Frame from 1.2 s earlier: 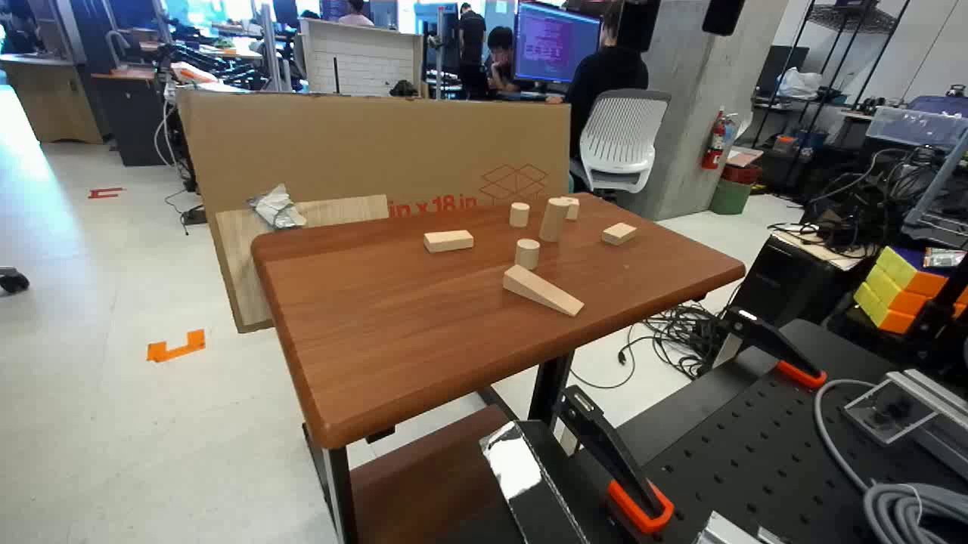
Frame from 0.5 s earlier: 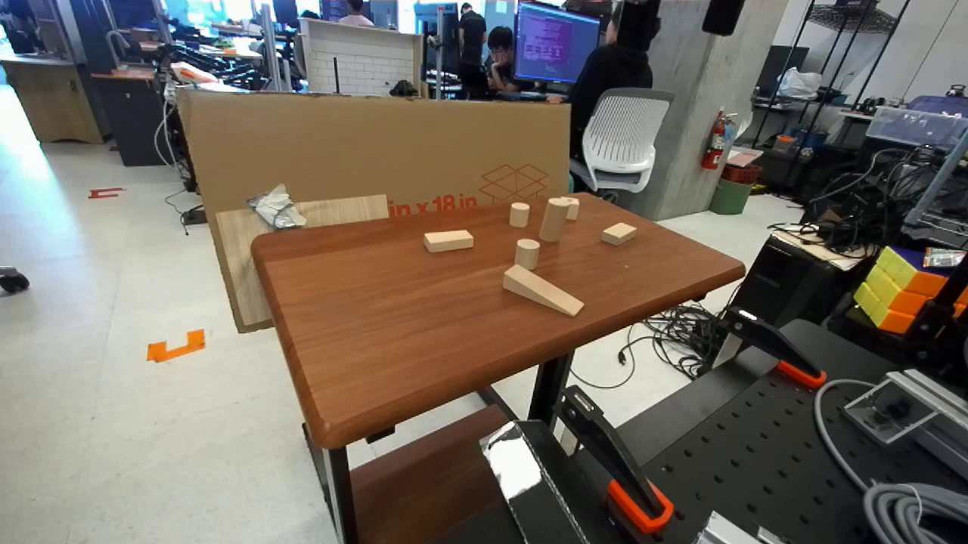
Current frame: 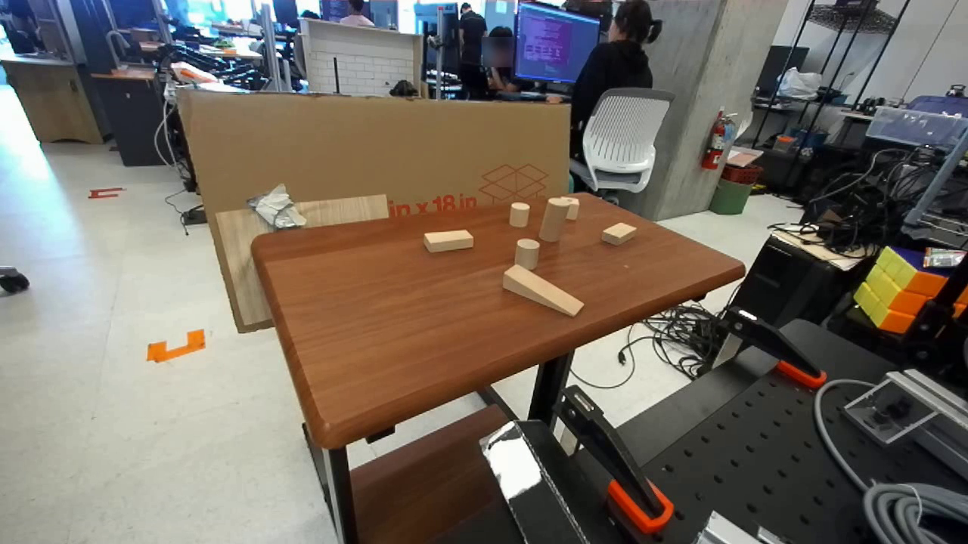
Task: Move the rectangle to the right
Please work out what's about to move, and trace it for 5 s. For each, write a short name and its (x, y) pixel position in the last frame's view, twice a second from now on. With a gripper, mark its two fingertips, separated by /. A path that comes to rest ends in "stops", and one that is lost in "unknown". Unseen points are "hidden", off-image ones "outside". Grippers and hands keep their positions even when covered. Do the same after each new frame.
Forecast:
rectangular wooden block: (448, 240) (448, 240) (448, 240) (448, 240) (448, 240) (448, 240) (448, 240) (448, 240) (449, 237) (432, 216) (484, 179)
gripper: outside (563, 58)/(484, 46) (531, 131)/(462, 127) (492, 185)/(423, 181) (493, 212)/(424, 216) (489, 218)/(425, 226) (487, 222)/(425, 231) (485, 235)/(426, 245) (470, 241)/(429, 248) (452, 221)/(409, 229) (472, 166)/(428, 179)

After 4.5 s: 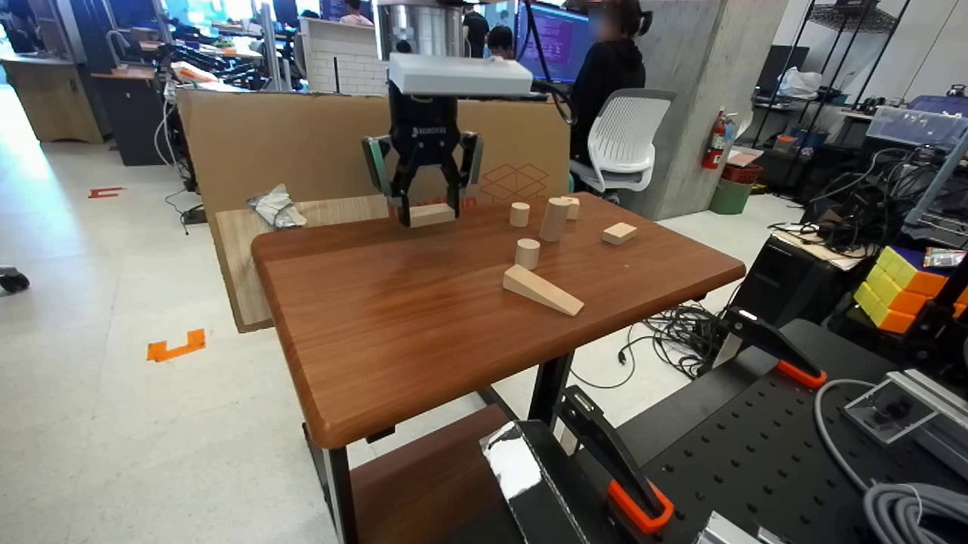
rectangular wooden block: (431, 215) (488, 177) (544, 139) (582, 162) (619, 186) (622, 214) (619, 238) (600, 252) (581, 261) stops
gripper: (451, 218)/(408, 226) (476, 163)/(432, 176) (563, 139)/(520, 151) (619, 153)/(579, 162) (635, 187)/(597, 198) (643, 219)/(605, 232) (638, 239)/(601, 252) (616, 251)/(581, 264) (595, 263)/(563, 276) (596, 254)/(552, 271) (569, 209)/(523, 225)

